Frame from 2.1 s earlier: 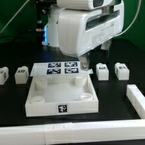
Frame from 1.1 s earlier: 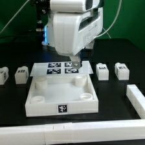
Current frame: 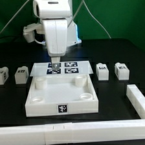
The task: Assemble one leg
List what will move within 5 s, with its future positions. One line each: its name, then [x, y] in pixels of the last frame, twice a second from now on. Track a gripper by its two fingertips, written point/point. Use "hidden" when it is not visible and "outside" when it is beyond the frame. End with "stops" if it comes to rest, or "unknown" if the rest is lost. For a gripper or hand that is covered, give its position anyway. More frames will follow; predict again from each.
white square tabletop: [62, 94] [62, 94] [62, 94] [62, 94] [59, 95] [58, 96] [63, 96] [87, 101] [102, 105] [103, 107] [103, 107]
robot gripper: [56, 70]/[57, 57] [63, 73]/[63, 60] [64, 86]/[63, 71] [58, 88]/[59, 73] [58, 86]/[59, 80] [58, 85]/[59, 81] [62, 86]/[62, 82] [80, 89]/[79, 85] [92, 93]/[91, 89] [93, 96]/[91, 89] [93, 99]/[91, 86]

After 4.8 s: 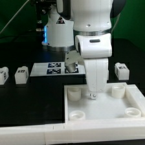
robot gripper: [93, 99]/[91, 86] [94, 100]/[91, 85] [94, 101]/[90, 84] [93, 86]/[99, 73] [106, 75]/[127, 66] [111, 70]/[140, 64] [111, 68]/[140, 63] [111, 67]/[138, 63] [110, 68]/[137, 65] [111, 69]/[135, 67] [113, 70]/[132, 68]

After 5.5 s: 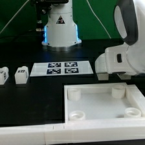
white table leg with tags: [123, 71] [123, 69] [123, 66] [119, 47] [116, 37] [111, 38] [118, 41] [128, 43] [131, 57] [133, 78] [134, 92]
robot gripper: [116, 71]/[129, 70] [116, 69]/[129, 68] [116, 66]/[129, 65] [112, 46]/[127, 43] [109, 34]/[126, 31] [102, 33]/[120, 30] [107, 35]/[127, 32] [117, 37]/[139, 33] [120, 51]/[142, 47] [122, 71]/[144, 68] [124, 85]/[144, 81]

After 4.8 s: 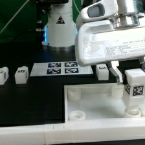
white table leg with tags: [135, 90] [134, 93] [134, 97] [134, 97] [134, 97] [134, 97] [134, 97] [134, 97] [134, 97] [134, 97] [132, 98]
robot gripper: [124, 84]/[144, 80] [123, 87]/[144, 83] [123, 91]/[144, 87] [117, 93]/[144, 87] [115, 94]/[144, 87] [114, 89]/[144, 83] [115, 77]/[144, 71] [116, 86]/[144, 80] [117, 94]/[144, 87] [121, 94]/[144, 90] [121, 92]/[143, 93]

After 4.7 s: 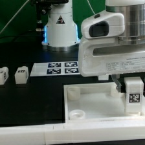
robot gripper: [123, 93]/[144, 91] [120, 91]/[141, 95] [125, 89]/[140, 97] [130, 88]/[139, 99] [128, 85]/[144, 96] [123, 89]/[144, 93] [125, 91]/[144, 92] [126, 91]/[143, 94] [125, 90]/[140, 98] [124, 90]/[143, 101] [121, 92]/[144, 97]

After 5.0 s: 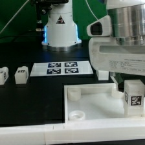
robot gripper: [121, 92]/[144, 97] [114, 99]/[144, 95] [122, 98]/[144, 97] [123, 95]/[140, 100] [126, 93]/[137, 103] [126, 93]/[140, 106] [121, 94]/[144, 102] [122, 94]/[144, 99] [124, 93]/[143, 99] [126, 91]/[141, 102] [128, 91]/[140, 105]

